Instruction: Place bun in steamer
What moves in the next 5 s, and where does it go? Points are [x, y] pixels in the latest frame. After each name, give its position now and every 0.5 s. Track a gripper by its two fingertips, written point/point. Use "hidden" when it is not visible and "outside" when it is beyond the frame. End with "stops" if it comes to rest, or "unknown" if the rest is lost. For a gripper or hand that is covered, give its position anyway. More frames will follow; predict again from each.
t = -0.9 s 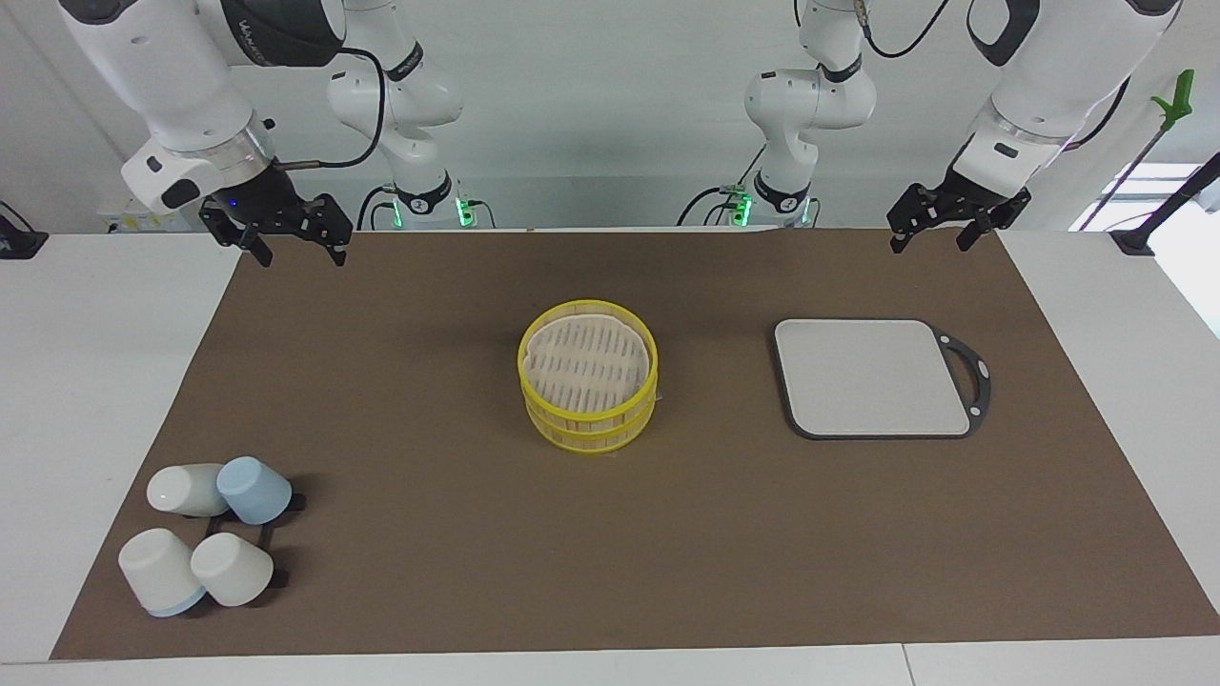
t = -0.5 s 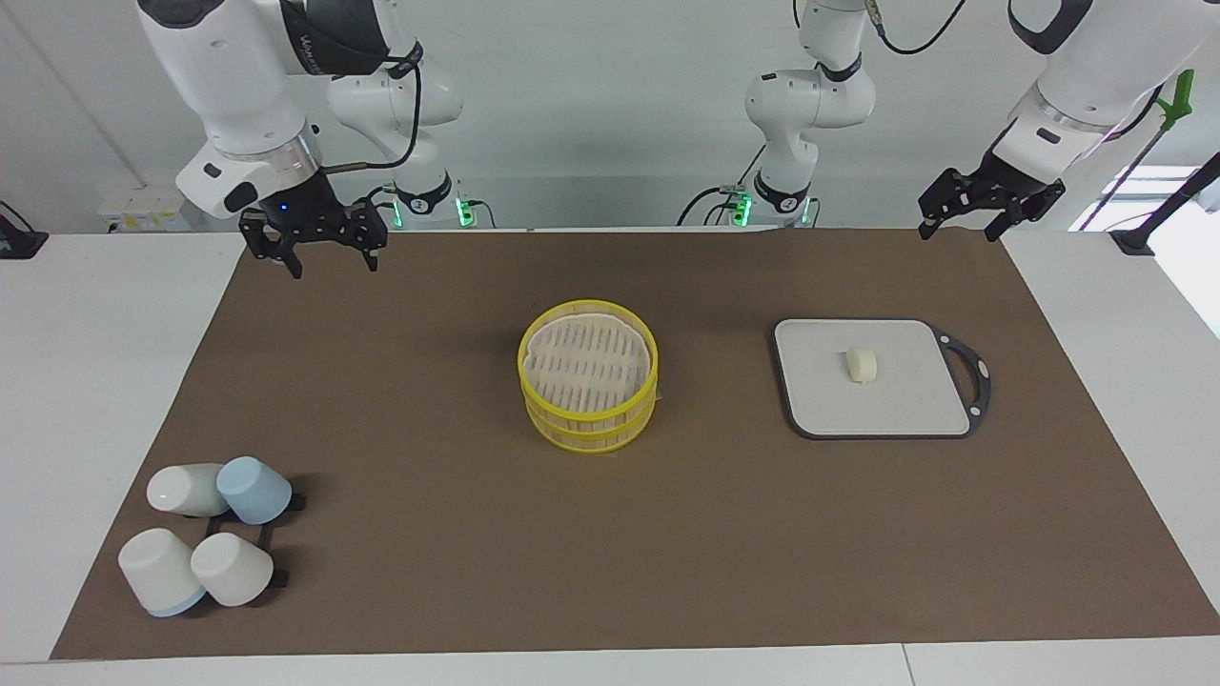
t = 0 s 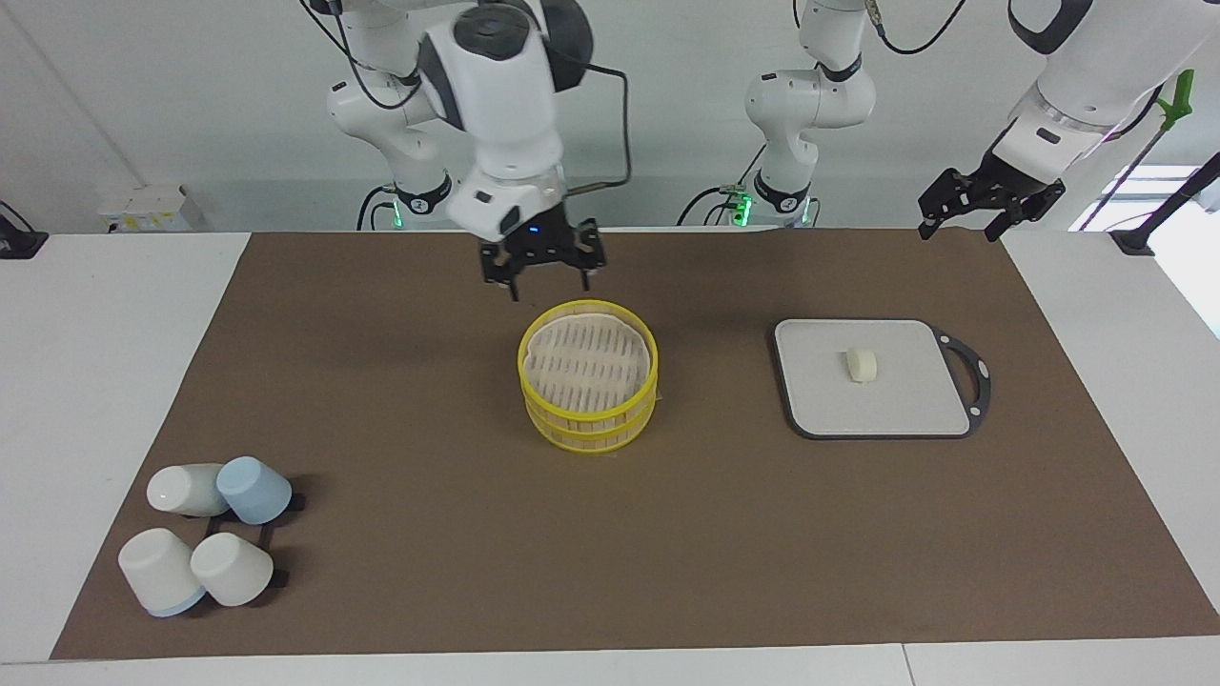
yellow-rimmed bamboo steamer lid: [589, 364] [589, 364] [589, 364] [578, 361] [411, 349] [295, 352] [259, 362] [260, 360] [273, 361] [375, 360] [527, 358]
small white bun: [862, 364] [862, 364] [862, 364] [862, 364] [871, 358] [798, 358] [657, 368] [599, 376] [596, 376] [595, 375] hidden
robot's left gripper: [928, 239]/[988, 240] [883, 304]/[936, 305] [845, 346]/[894, 350] [840, 367]/[884, 372] [853, 367]/[866, 369] [811, 357]/[825, 355] [620, 365]/[634, 363] [586, 384]/[602, 382] [576, 381]/[624, 374] [716, 320]/[770, 307] [904, 271]/[961, 267]
robot's right gripper: [588, 321]/[649, 311] [629, 354]/[684, 348] [649, 350]/[676, 347] [651, 352]/[655, 351] [498, 329]/[504, 328] [355, 337]/[361, 335] [348, 336]/[354, 335] [349, 335]/[355, 333] [352, 335]/[357, 333] [415, 344]/[420, 342] [613, 328]/[618, 327]

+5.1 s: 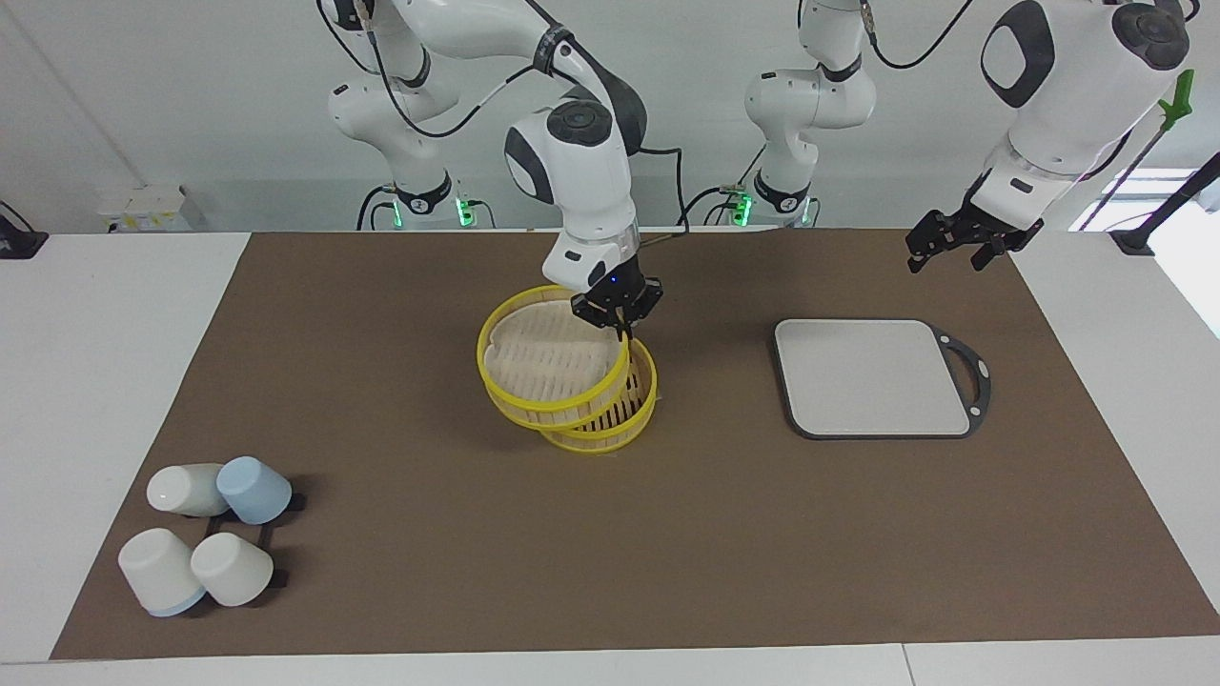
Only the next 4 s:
yellow-rimmed bamboo steamer lid: [553, 358] [569, 362] [585, 362] stops
robot's right gripper: [623, 337]/[628, 336] [642, 342]/[646, 341] [651, 350]/[655, 349] [655, 355]/[659, 354] [650, 359]/[663, 356] [582, 344]/[640, 338] [345, 268]/[412, 261] [313, 255]/[384, 247] [271, 270]/[342, 266]

